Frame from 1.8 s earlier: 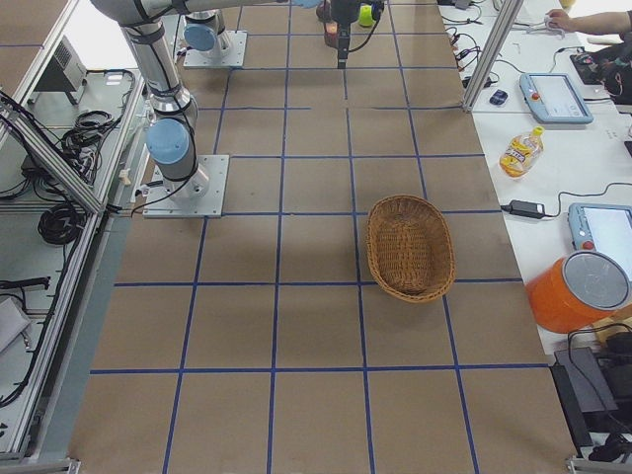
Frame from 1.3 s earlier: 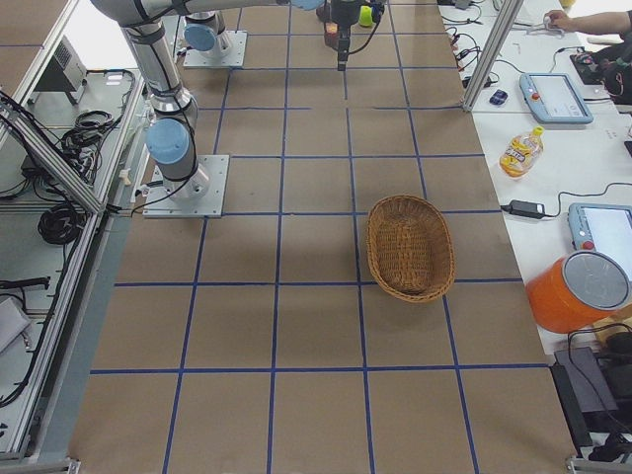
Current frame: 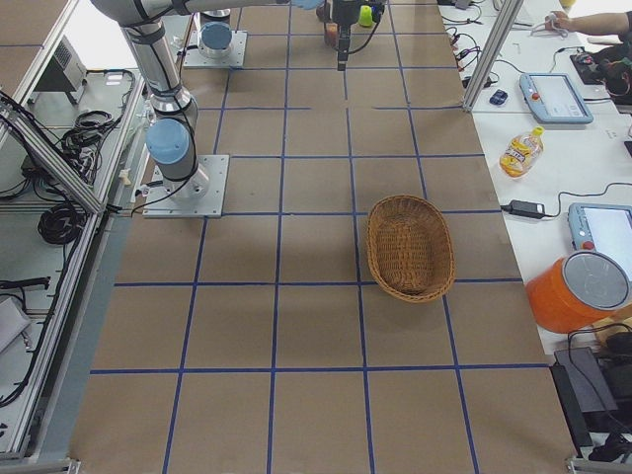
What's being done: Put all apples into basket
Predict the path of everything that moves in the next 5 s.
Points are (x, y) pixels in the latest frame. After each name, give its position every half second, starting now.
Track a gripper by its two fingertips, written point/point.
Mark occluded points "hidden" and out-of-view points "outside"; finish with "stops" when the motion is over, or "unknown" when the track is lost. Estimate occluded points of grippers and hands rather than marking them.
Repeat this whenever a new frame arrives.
red-yellow apple: (333, 38) (333, 38) (334, 38) (336, 41) (339, 63) (343, 84) (346, 104) stops
robot's left gripper: (342, 12)/(340, 22) (336, 21)/(334, 32) (330, 31)/(328, 41) (337, 31)/(335, 40) (353, 52)/(352, 60) (346, 83)/(345, 93) (343, 96)/(343, 108) (359, 59)/(360, 72) (355, 18)/(352, 32) outside/(331, 10) outside/(320, 8)
robot's right gripper: (342, 52)/(341, 70) (341, 52)/(341, 70) (341, 52)/(341, 70) (341, 52)/(340, 70) (340, 52)/(339, 71) (341, 53)/(340, 72) (341, 53)/(340, 72) (344, 58)/(343, 76) (345, 71)/(341, 86) (350, 82)/(348, 97) (348, 96)/(347, 111)

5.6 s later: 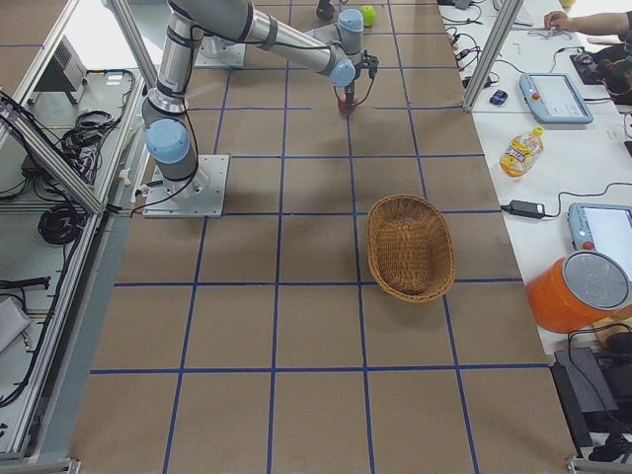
red-yellow apple: (346, 104) (367, 95) (383, 134) (397, 181) (402, 205) (404, 209) (406, 212) (410, 217) (414, 222) stops
dark red apple: (325, 12) hidden hidden (349, 81) (345, 100) (344, 105) (344, 105) (344, 105) (344, 105) (351, 104) (358, 103)
robot's left gripper: (325, 9)/(320, 17) (337, 2)/(332, 9) (353, 33)/(349, 40) (349, 72)/(349, 81) (340, 96)/(341, 107) (352, 72)/(354, 84) (362, 11)/(359, 24) (368, 2)/(363, 13) (366, 11)/(361, 22) stops
robot's right gripper: (350, 95)/(349, 108) (369, 85)/(368, 99) (394, 108)/(393, 123) (402, 166)/(402, 184) (405, 202)/(404, 222) (409, 197)/(409, 219) (403, 155)/(404, 180) (377, 96)/(381, 115) (354, 83)/(356, 100) (341, 95)/(344, 112) (339, 99)/(341, 116)

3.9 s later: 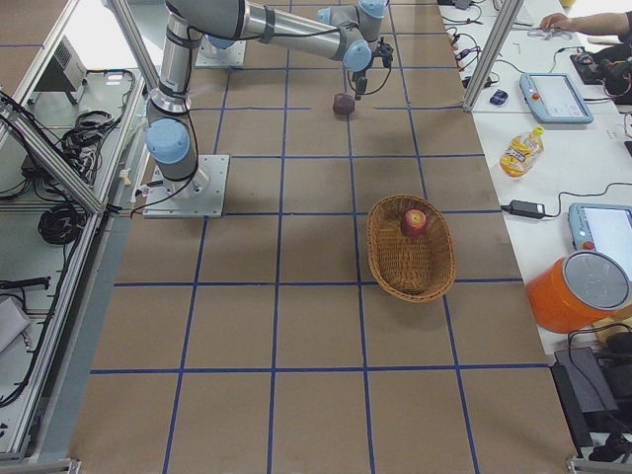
dark red apple: (344, 105) (350, 104) (357, 103) (364, 103) (383, 145) (403, 192) (416, 226) (423, 252) (425, 250) (426, 247) (428, 244)
robot's left gripper: (366, 11)/(361, 22) (368, 10)/(362, 21) (369, 11)/(364, 21) (370, 27)/(366, 36) (363, 64)/(362, 73) (351, 91)/(350, 102) (353, 93)/(353, 104) (372, 57)/(374, 67) (368, 18)/(367, 31) outside/(357, 7) outside
robot's right gripper: (355, 82)/(358, 99) (342, 94)/(345, 111) (338, 99)/(341, 116) (353, 97)/(355, 111) (388, 129)/(389, 147) (401, 189)/(408, 209) (415, 230)/(426, 250) (394, 212)/(406, 238) (377, 125)/(386, 149) (370, 72)/(373, 92) (366, 81)/(371, 97)

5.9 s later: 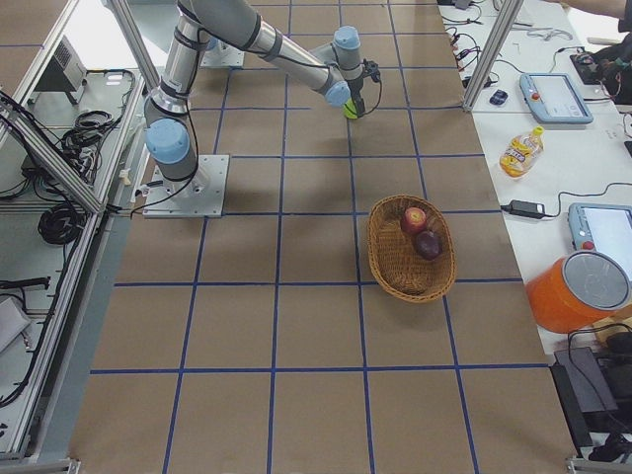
green apple: (353, 109) (366, 117) (380, 125) (394, 156) (409, 212) (419, 255) (404, 240) (392, 228) stops
robot's left gripper: outside outside outside outside outside outside outside/(327, 2) outside/(317, 9) outside outside outside
robot's right gripper: (353, 101)/(360, 117) (357, 99)/(364, 113) (376, 105)/(381, 121) (401, 139)/(409, 157) (422, 193)/(435, 213) (426, 250)/(437, 273) (426, 247)/(440, 274) (417, 195)/(432, 222) (399, 128)/(404, 154) (381, 97)/(377, 120) (359, 84)/(354, 105)

